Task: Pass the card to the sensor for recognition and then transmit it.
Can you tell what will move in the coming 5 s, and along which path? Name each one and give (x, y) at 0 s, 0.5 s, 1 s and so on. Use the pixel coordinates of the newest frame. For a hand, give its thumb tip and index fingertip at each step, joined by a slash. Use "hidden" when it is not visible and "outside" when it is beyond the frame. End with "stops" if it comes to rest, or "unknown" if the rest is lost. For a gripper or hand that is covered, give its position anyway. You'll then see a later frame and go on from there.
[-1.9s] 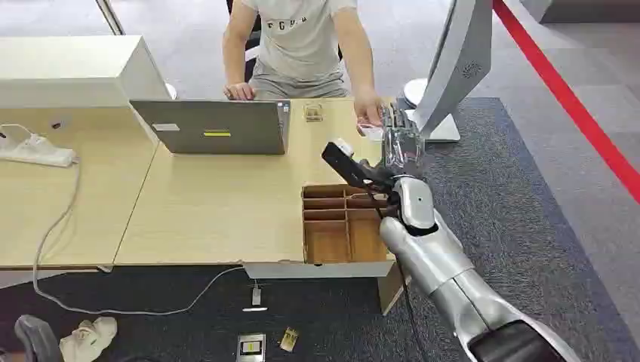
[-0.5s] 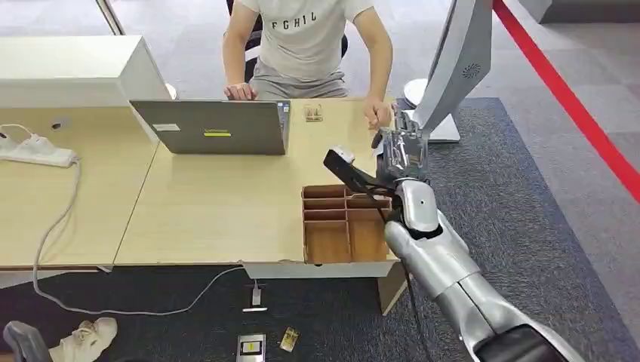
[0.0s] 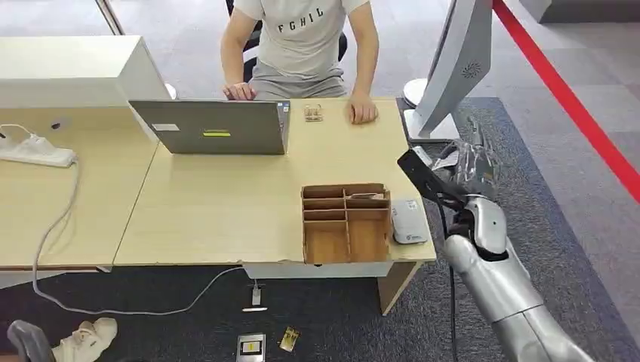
white card: (447, 160) (437, 198) (418, 212) (414, 221) (418, 216) (407, 182) (405, 148) (387, 133) (374, 139) (361, 122) (338, 88)
wooden desk organizer: (346, 223) (346, 223) (346, 223) (346, 223) (343, 223) (330, 223) stops
beige key card: (366, 197) (366, 197) (366, 197) (366, 197) (363, 197) (349, 198) stops
right robot hand: (440, 159)/(453, 144) (428, 196)/(441, 184) (412, 211)/(423, 200) (409, 221)/(418, 211) (413, 216)/(421, 207) (405, 188)/(407, 174) (401, 156)/(398, 142) (383, 142)/(375, 128) (371, 148)/(364, 135) (368, 154)/(365, 126) (374, 162)/(376, 108)
left robot hand: (14, 325)/(0, 359) (15, 323)/(0, 359) (34, 324)/(1, 355) (49, 327)/(2, 339) (51, 330)/(3, 344) (47, 328)/(3, 345) (31, 326)/(1, 352) (18, 328)/(0, 359) (9, 330)/(0, 360) (3, 332)/(0, 360) (2, 334)/(0, 360)
human hand on the right: (351, 114)/(356, 123) (350, 114)/(356, 123) (350, 114)/(356, 123) (350, 114)/(357, 124) (349, 115)/(356, 124) (350, 113)/(356, 122) (353, 104)/(359, 115) (346, 88)/(352, 103) (346, 103)/(355, 121) (347, 104)/(356, 118) (339, 81)/(346, 86)

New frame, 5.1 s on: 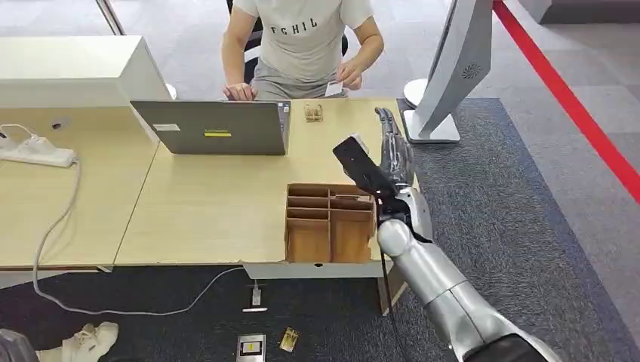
white card: (334, 88) (343, 99) stops
beige key card: (349, 198) (349, 198) hidden hidden (349, 198) (346, 195) (343, 192) (340, 189) (344, 175) (360, 141) (357, 123)
right robot hand: (377, 165)/(378, 109) (363, 190)/(361, 138) (342, 207)/(337, 160) (335, 207)/(335, 165) (339, 200)/(351, 162) (338, 198)/(347, 169) (338, 196)/(344, 177) (337, 193)/(340, 182) (343, 177)/(341, 170) (366, 139)/(357, 135) (366, 121)/(356, 118)
left robot hand: (2, 334)/(0, 360) (16, 327)/(0, 358) (29, 322)/(1, 353) (39, 321)/(2, 345) (47, 322)/(3, 335) (54, 321)/(7, 333) (62, 320)/(11, 330) (67, 319)/(14, 328) (61, 320)/(12, 331) (40, 321)/(3, 342) (25, 322)/(0, 356)
human hand on the left: (255, 92)/(250, 100) (256, 92)/(250, 100) (253, 90)/(248, 98) (269, 71)/(270, 82) (299, 44)/(308, 56) (300, 46)/(309, 58) (300, 49)/(310, 60) (300, 52)/(310, 63) (294, 55)/(302, 66) (287, 69)/(291, 80) (282, 88)/(282, 98)
human hand on the right: (337, 81)/(344, 86) (337, 86)/(347, 97) (336, 94)/(343, 108) (320, 78)/(319, 92) (294, 44)/(285, 59) (295, 46)/(286, 61) (296, 48)/(287, 63) (297, 50)/(288, 65) (297, 53)/(291, 68) (316, 62)/(317, 81) (327, 72)/(332, 87)

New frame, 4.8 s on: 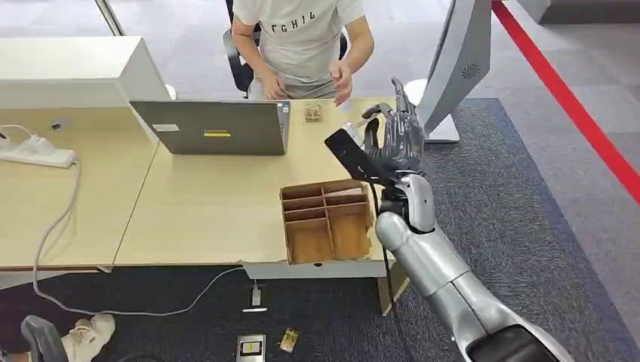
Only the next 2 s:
beige key card: (364, 122) (346, 125) (345, 128) (342, 120) (335, 76)
right robot hand: (375, 119)/(364, 116) (353, 125)/(343, 121) (351, 128)/(342, 124) (347, 137)/(343, 121) (337, 163)/(350, 99)
left robot hand: (27, 320)/(0, 355) (22, 325)/(0, 357) (17, 327)/(0, 359) stops
human hand on the right: (333, 72)/(336, 89) (319, 72)/(327, 83) (332, 93)/(340, 102) (341, 102)/(347, 109) (334, 69)/(332, 79)

